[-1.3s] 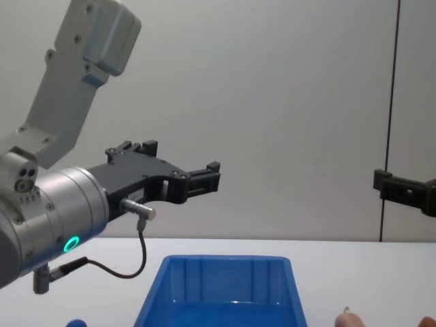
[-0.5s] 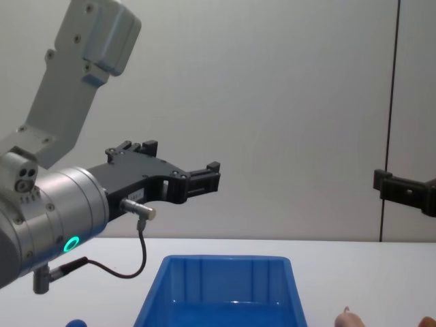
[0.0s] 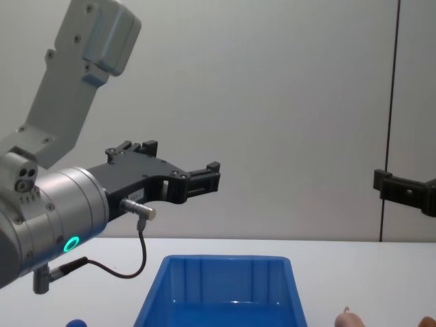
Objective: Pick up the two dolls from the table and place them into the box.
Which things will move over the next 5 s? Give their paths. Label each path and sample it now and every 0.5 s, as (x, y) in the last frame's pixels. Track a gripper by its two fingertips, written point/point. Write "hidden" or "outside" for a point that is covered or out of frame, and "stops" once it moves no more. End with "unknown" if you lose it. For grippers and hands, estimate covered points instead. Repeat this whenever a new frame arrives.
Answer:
brown toy animal: (430, 325) (430, 325) (430, 325) (430, 325) (430, 325) (430, 325) (430, 325) (431, 324) (429, 306) (401, 265) (341, 227)
robot's right gripper: (375, 182)/(435, 171) (377, 187)/outside (388, 221)/outside (391, 265)/outside (396, 310)/outside outside outside outside (426, 314)/outside (391, 249)/(416, 244) (332, 213)/(354, 208)

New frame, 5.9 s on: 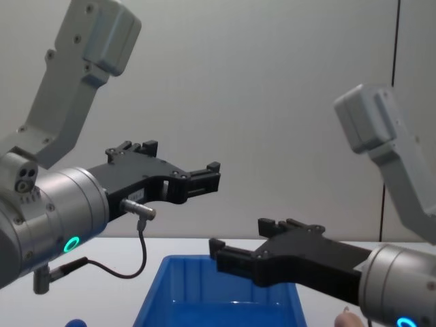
pink toy pig: (351, 324) (351, 324) (351, 324) (351, 324) (351, 324) (351, 324) (351, 324) (350, 323) (337, 287) (321, 241) (229, 278)
robot's right gripper: (212, 252)/(257, 231) (225, 262)/(278, 237) (266, 264)/(322, 242) (312, 284)/(372, 264) (327, 310)/(388, 290) outside/(388, 311) outside outside (339, 317)/(361, 312) (308, 249)/(330, 244) (261, 241)/(291, 234)

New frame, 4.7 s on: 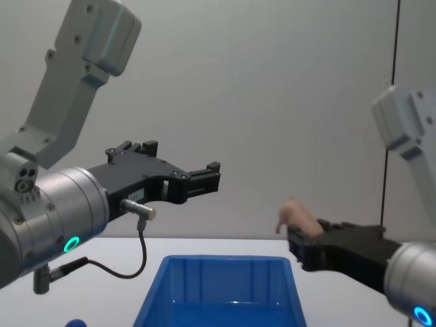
pink toy pig: (301, 224) (181, 314) (213, 314) stops
robot's left gripper: (152, 147)/(210, 167) (152, 147)/(210, 167) (152, 147)/(210, 167) (152, 147)/(210, 167) (152, 147)/(210, 167) (141, 156)/(199, 176) (111, 191)/(168, 208) (81, 234)/(138, 248) (55, 265)/(113, 278) (47, 289)/(103, 300) (50, 305)/(105, 314)
robot's right gripper: (289, 236)/(311, 230) (244, 254)/(285, 243) (236, 264)/(292, 248) (284, 253)/(343, 238) (333, 253)/(396, 239) (350, 252)/(415, 239) (355, 253)/(420, 239) stops

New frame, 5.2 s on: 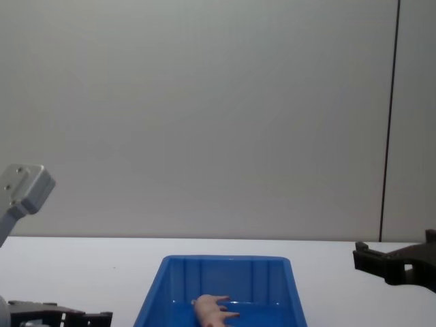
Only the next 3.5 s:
blue toy pawn: hidden hidden hidden hidden (118, 257) (171, 228) hidden hidden
robot's left gripper: (52, 310)/(105, 318) (62, 320)/(94, 324) outside (79, 300)/(89, 301) (123, 237)/(129, 239) (173, 208)/(180, 210) (215, 201)/(243, 212) (225, 201)/(271, 221)

